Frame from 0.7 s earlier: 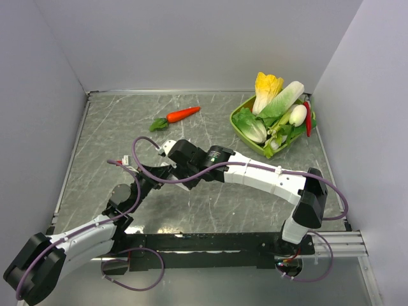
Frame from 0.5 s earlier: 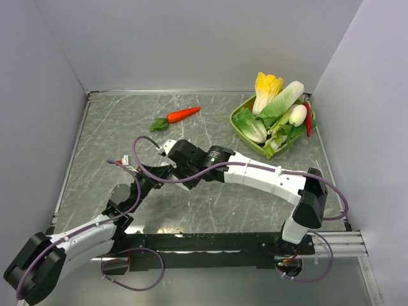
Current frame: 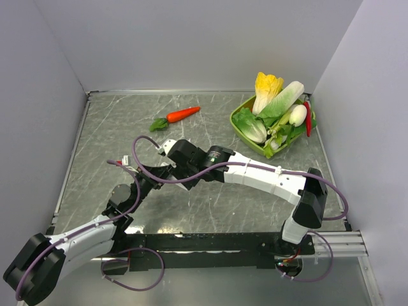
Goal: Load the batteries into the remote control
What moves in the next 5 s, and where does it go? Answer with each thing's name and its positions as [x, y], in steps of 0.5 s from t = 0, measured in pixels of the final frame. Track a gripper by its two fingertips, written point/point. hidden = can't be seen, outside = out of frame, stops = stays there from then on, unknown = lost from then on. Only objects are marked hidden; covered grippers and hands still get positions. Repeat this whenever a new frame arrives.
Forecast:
white remote control: [177, 178] [177, 178] [178, 177] [178, 177] [178, 177] [177, 176] [177, 175] [179, 179] [187, 182] [195, 185] [193, 185]
robot's left gripper: [174, 166]/[175, 165] [174, 167]/[175, 165] [174, 166]/[174, 165] [175, 166]/[175, 165] [175, 166]/[175, 164] [174, 165]/[174, 163] [174, 164]/[174, 162] [174, 169]/[175, 167] [184, 173]/[187, 170] [193, 176]/[204, 170] [164, 176]/[182, 166]
robot's right gripper: [183, 182]/[188, 177] [177, 182]/[187, 171] [185, 171]/[203, 160] [190, 175]/[204, 174] [187, 174]/[197, 175] [186, 178]/[190, 179] [186, 178]/[189, 178] [191, 176]/[201, 175] [212, 172]/[229, 166] [233, 178]/[252, 170] [262, 172]/[286, 169]

